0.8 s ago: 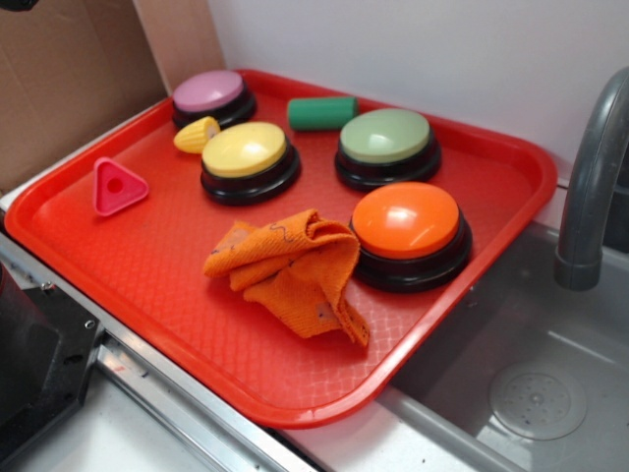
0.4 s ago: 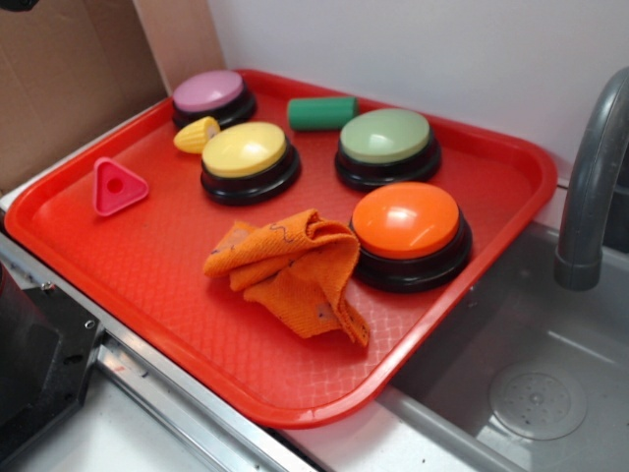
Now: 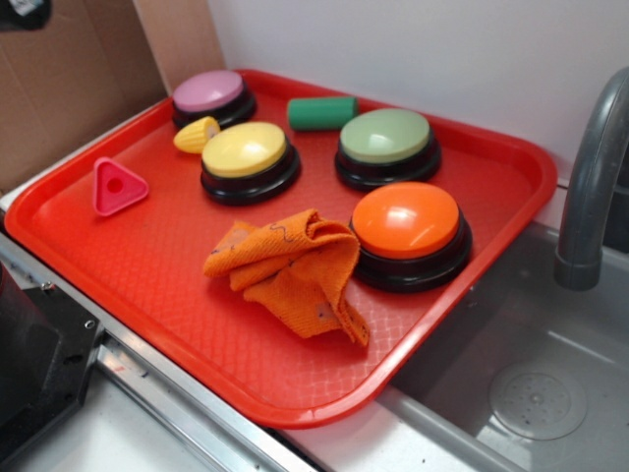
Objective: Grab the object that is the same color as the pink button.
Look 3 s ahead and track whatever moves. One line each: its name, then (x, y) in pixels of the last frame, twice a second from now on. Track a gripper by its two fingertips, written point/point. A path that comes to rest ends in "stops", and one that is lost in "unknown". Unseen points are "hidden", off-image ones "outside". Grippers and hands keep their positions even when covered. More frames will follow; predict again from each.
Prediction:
pink triangular block: (118, 187) (118, 187) (118, 187) (111, 191) (107, 195) (101, 192) (84, 168)
black robot gripper: (0, 64)/(20, 28) (0, 104)/(50, 68) (27, 152)/(95, 119) (57, 189)/(119, 156) (77, 211)/(130, 181) (77, 203)/(120, 180) (61, 176)/(108, 159)

